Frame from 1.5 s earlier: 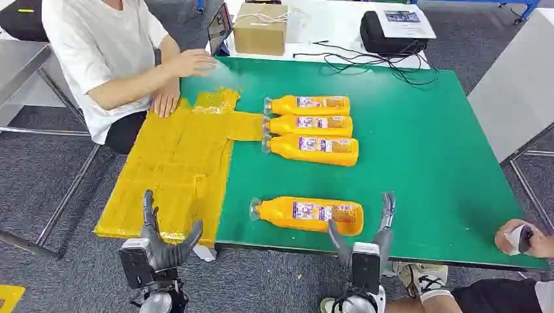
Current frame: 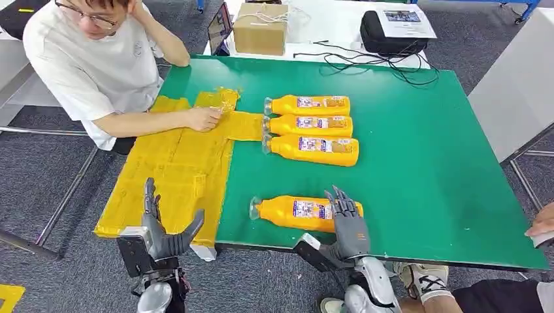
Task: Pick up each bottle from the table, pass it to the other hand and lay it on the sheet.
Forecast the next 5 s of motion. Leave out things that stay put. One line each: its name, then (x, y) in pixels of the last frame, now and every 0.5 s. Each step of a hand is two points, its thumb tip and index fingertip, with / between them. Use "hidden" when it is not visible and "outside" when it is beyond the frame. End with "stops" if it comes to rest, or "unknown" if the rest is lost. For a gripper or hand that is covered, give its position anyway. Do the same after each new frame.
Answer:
orange detergent bottle: (309, 214) (307, 205) (306, 195) (303, 186) (296, 184) (305, 179) (290, 183) (228, 209) (214, 219) (214, 221) (226, 218)
orange detergent bottle: (312, 149) (312, 149) (312, 149) (312, 149) (312, 149) (312, 149) (312, 149) (312, 149) (312, 149) (313, 161) (314, 183)
left robot hand: (202, 211)/(151, 179) (199, 209)/(148, 177) (197, 208)/(145, 175) (196, 206)/(144, 174) (201, 205)/(150, 173) (210, 217)/(169, 179) (234, 237)/(200, 192) (250, 248)/(215, 198) (238, 249)/(219, 184) (238, 247)/(222, 182) (247, 241)/(224, 189)
right robot hand: (319, 242)/(327, 190) (319, 229)/(328, 185) (319, 216)/(330, 180) (318, 207)/(329, 176) (314, 212)/(318, 178) (310, 212)/(327, 180) (291, 218)/(316, 183) (250, 245)/(260, 197) (239, 255)/(244, 204) (235, 260)/(242, 204) (235, 261)/(249, 200)
human hand on the left: (215, 111)/(222, 112) (214, 111)/(222, 113) (213, 111)/(221, 113) (210, 102)/(220, 103) (197, 56)/(221, 50) (189, 31)/(199, 16) (176, 22)/(188, 15) (174, 20)/(187, 14) (176, 19)/(191, 15) (197, 55)/(211, 54) (228, 115)/(242, 119)
human hand on the right: (128, 9)/(126, 2) (125, 10)/(123, 2) (122, 11)/(119, 2) (130, 12)/(130, 5) (181, 10)/(198, 16) (190, 11)/(209, 18) (176, 11)/(195, 16) (177, 10)/(195, 16) (179, 11)/(197, 18) (178, 20)/(193, 29) (175, 33)/(185, 46)
second person's hand: (537, 237)/(525, 233) (530, 238)/(517, 230) (523, 239)/(509, 227) (522, 240)/(506, 224) (543, 236)/(529, 223) (549, 237)/(538, 223) outside outside outside outside outside

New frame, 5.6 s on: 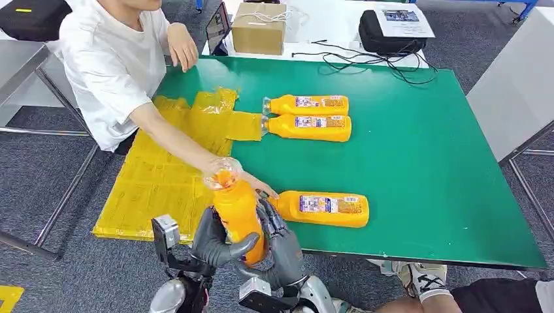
orange detergent bottle: (239, 214) (212, 176) (190, 157) (182, 166) (174, 175) (171, 179) stops
left robot hand: (257, 235)/(227, 197) (230, 199)/(194, 164) (194, 177)/(177, 141) (195, 182)/(180, 147) (197, 186)/(182, 152) (198, 190)/(190, 147) (195, 190)/(181, 137) (183, 184)/(141, 132) (172, 178)/(102, 127) (168, 172)/(86, 123) (167, 169)/(87, 122)
right robot hand: (235, 263)/(258, 195) (237, 252)/(269, 190) (257, 246)/(274, 185) (259, 248)/(267, 187) (260, 249)/(260, 189) (261, 249)/(257, 190) (271, 246)/(269, 189) (296, 242)/(303, 188) (321, 238)/(336, 188) (326, 231)/(338, 182) (320, 220)/(328, 174)
human hand on the left: (267, 187)/(279, 198) (218, 44)/(229, 54) (179, 20)/(190, 25) (178, 20)/(188, 24) (176, 19)/(186, 23) (175, 18)/(185, 22) (174, 16)/(183, 21) (171, 14)/(181, 19) (167, 12)/(178, 17) (167, 13)/(178, 17) (170, 60)/(180, 67)
human hand on the right: (171, 50)/(176, 66) (190, 28)/(203, 36) (169, 11)/(184, 16) (169, 11)/(184, 16) (170, 11)/(184, 16) (171, 9)/(184, 14) (171, 7)/(184, 11) (171, 6)/(183, 10) (170, 6)/(182, 8) (169, 6)/(181, 9) (169, 20)/(179, 27)
second person's hand: outside outside outside outside outside outside outside outside (552, 230)/(545, 222) (547, 232)/(538, 226) (542, 234)/(531, 229)

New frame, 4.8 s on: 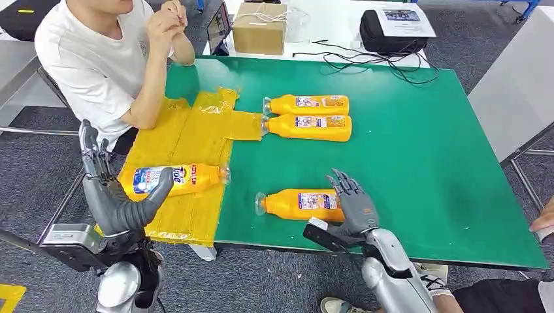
orange detergent bottle: (171, 180) (171, 180) (175, 140) (183, 114) stops
orange detergent bottle: (312, 205) (312, 195) (312, 187) (313, 182) (302, 186) (302, 184) (283, 186) (258, 190) (226, 204) (207, 208) (201, 202)
left robot hand: (168, 169)/(86, 121) (166, 167)/(89, 123) (173, 170)/(103, 125) (176, 171)/(110, 126) (184, 183)/(142, 144) (211, 204)/(170, 159) (231, 223)/(194, 175) (249, 242)/(218, 192) (252, 240)/(228, 187) (245, 228)/(220, 173) (237, 220)/(212, 176)
right robot hand: (320, 227)/(328, 176) (319, 211)/(328, 170) (319, 203)/(327, 171) (320, 199)/(329, 171) (308, 215)/(317, 181) (302, 220)/(319, 183) (283, 222)/(299, 182) (261, 225)/(273, 181) (242, 234)/(243, 192) (230, 239)/(226, 196) (221, 245)/(217, 188)
human hand on the left: (168, 14)/(179, 19) (174, 128)/(182, 139) (174, 123)/(180, 134) (174, 83)/(183, 96) (164, 38)/(175, 46) (161, 29)/(171, 36) (160, 28)/(170, 36) (160, 28)/(170, 36) (159, 28)/(170, 37) (156, 28)/(166, 36) (156, 29)/(164, 34)
human hand on the right: (168, 6)/(181, 10) (169, 41)/(176, 52) (173, 49)/(180, 62) (177, 42)/(185, 52) (169, 25)/(174, 35) (161, 22)/(168, 30) (159, 21)/(167, 30) (159, 21)/(166, 30) (158, 21)/(166, 30) (158, 22)/(163, 31) (160, 25)/(163, 32)
second person's hand: (542, 233)/(530, 229) (543, 235)/(532, 228) (546, 239)/(536, 231) (551, 234)/(545, 223) outside outside outside outside outside outside outside

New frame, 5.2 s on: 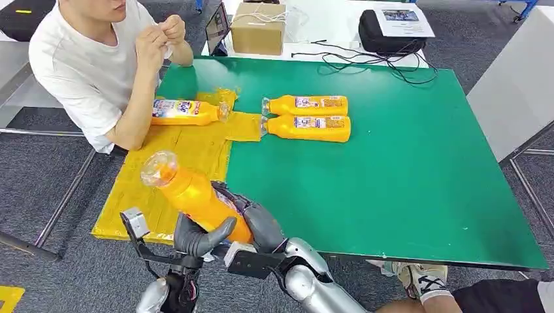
orange detergent bottle: (199, 201) (200, 189) (192, 174) (194, 188) (202, 193) (206, 190) (207, 189) (197, 184) (175, 157) (174, 136) (174, 131)
orange detergent bottle: (309, 127) (309, 127) (309, 127) (309, 127) (309, 127) (326, 173) (322, 205) (315, 209) (315, 207) (315, 207) (316, 201)
left robot hand: (234, 219)/(210, 180) (230, 204)/(197, 172) (214, 188)/(177, 161) (208, 200)/(195, 170) (216, 204)/(210, 174) (216, 205)/(222, 164) (227, 192)/(225, 145) (219, 163)/(192, 113) (180, 170)/(129, 124) (155, 188)/(89, 145) (156, 191)/(92, 150)
right robot hand: (216, 249)/(213, 183) (218, 249)/(225, 191) (223, 259)/(221, 210) (220, 262)/(214, 216) (223, 266)/(209, 219) (226, 263)/(208, 211) (230, 259)/(217, 211) (240, 256)/(231, 207) (272, 250)/(276, 196) (328, 241)/(337, 190) (348, 221)/(363, 177)
human hand on the left: (157, 29)/(164, 33) (159, 30)/(168, 36) (156, 30)/(166, 39) (168, 43)/(179, 50) (267, 106)/(280, 114) (302, 153)/(315, 165) (298, 169)/(309, 182) (241, 124)/(254, 136) (154, 135)/(164, 150) (139, 82)/(149, 88) (163, 73)/(171, 77)
human hand on the right: (162, 26)/(164, 33) (159, 24)/(165, 33) (158, 25)/(163, 34) (151, 25)/(154, 33) (151, 38)/(152, 48) (160, 47)/(163, 59) (165, 51)/(169, 65) (154, 48)/(159, 60) (136, 42)/(141, 52) (124, 26)/(119, 33) (106, 16)/(98, 18)
second person's hand: outside outside outside outside outside outside outside outside outside (540, 216)/(526, 214) (535, 241)/(521, 239)

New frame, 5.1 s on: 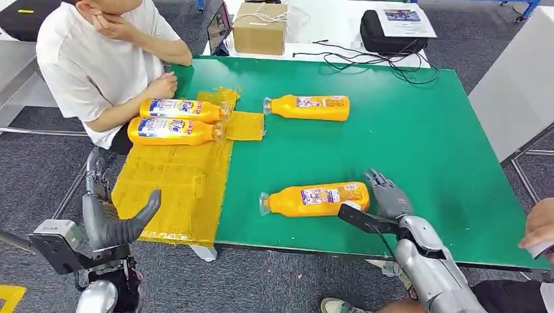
orange detergent bottle: (317, 200) (310, 197) (306, 196) (308, 189) (305, 182) (289, 179) (264, 177) (236, 177) (214, 186) (194, 201) (184, 208)
left robot hand: (158, 191)/(95, 150) (164, 182)/(104, 143) (165, 180)/(104, 140) (163, 184)/(102, 146) (163, 188)/(103, 151) (175, 196)/(124, 158) (210, 228)/(174, 180) (243, 259)/(215, 199) (238, 249)/(203, 197) (230, 236)/(191, 187) (228, 227)/(192, 172)
right robot hand: (350, 216)/(366, 175) (333, 212)/(336, 168) (319, 213)/(320, 169) (319, 204)/(324, 167) (317, 203)/(322, 171) (300, 206)/(307, 171) (270, 210)/(283, 171) (243, 215)/(258, 171) (226, 223)/(236, 177) (211, 237)/(216, 187) (208, 247)/(205, 192)
human hand on the right: (102, 15)/(94, 15) (111, 18)/(101, 21) (113, 21)/(105, 22) (94, 61)/(84, 67) (105, 107)/(100, 123) (103, 108)/(98, 125) stops
second person's hand: (534, 247)/(519, 246) (537, 264)/(523, 262) (538, 270)/(518, 251) (540, 259)/(526, 248) outside outside outside outside outside outside outside

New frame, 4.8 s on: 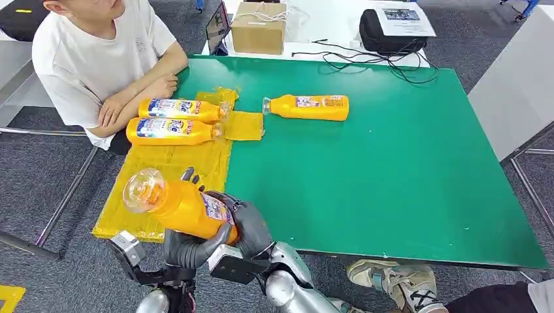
orange detergent bottle: (183, 208) (184, 210) (185, 212) (184, 205) (180, 183) (178, 189) (189, 192) (200, 190) (209, 187) (203, 184) (200, 184)
orange detergent bottle: (308, 107) (308, 107) (308, 107) (308, 107) (308, 107) (308, 107) (308, 107) (317, 149) (327, 201) (315, 205) (313, 206)
left robot hand: (229, 226)/(191, 169) (227, 228)/(192, 176) (225, 230)/(193, 184) (213, 224)/(186, 182) (183, 204)/(167, 164) (193, 205)/(180, 170) (208, 209)/(198, 173) (215, 210)/(209, 163) (221, 209)/(219, 151) (212, 176)/(182, 127) (204, 170)/(165, 125)
right robot hand: (208, 247)/(206, 192) (209, 247)/(203, 191) (210, 247)/(200, 190) (213, 243)/(203, 188) (219, 234)/(214, 184) (216, 240)/(207, 190) (211, 246)/(198, 193) (215, 243)/(201, 192) (220, 238)/(206, 189) (221, 239)/(208, 183) (211, 247)/(208, 180)
human hand on the left: (170, 75)/(177, 79) (169, 75)/(176, 78) (168, 75)/(175, 78) (167, 75)/(175, 78) (166, 75)/(174, 79) (165, 77)/(173, 81) (173, 52)/(183, 61) (244, 108)/(254, 120) (329, 185)/(340, 200) (279, 146)/(291, 153) (192, 170)/(201, 183)
human hand on the right: (102, 105)/(98, 123) (98, 102)/(93, 119) (94, 99)/(89, 115) (93, 98)/(87, 114) (95, 101)/(90, 115) (107, 109)/(104, 127) (124, 112)/(120, 123) outside outside (143, 101)/(141, 112) (133, 107)/(131, 118)

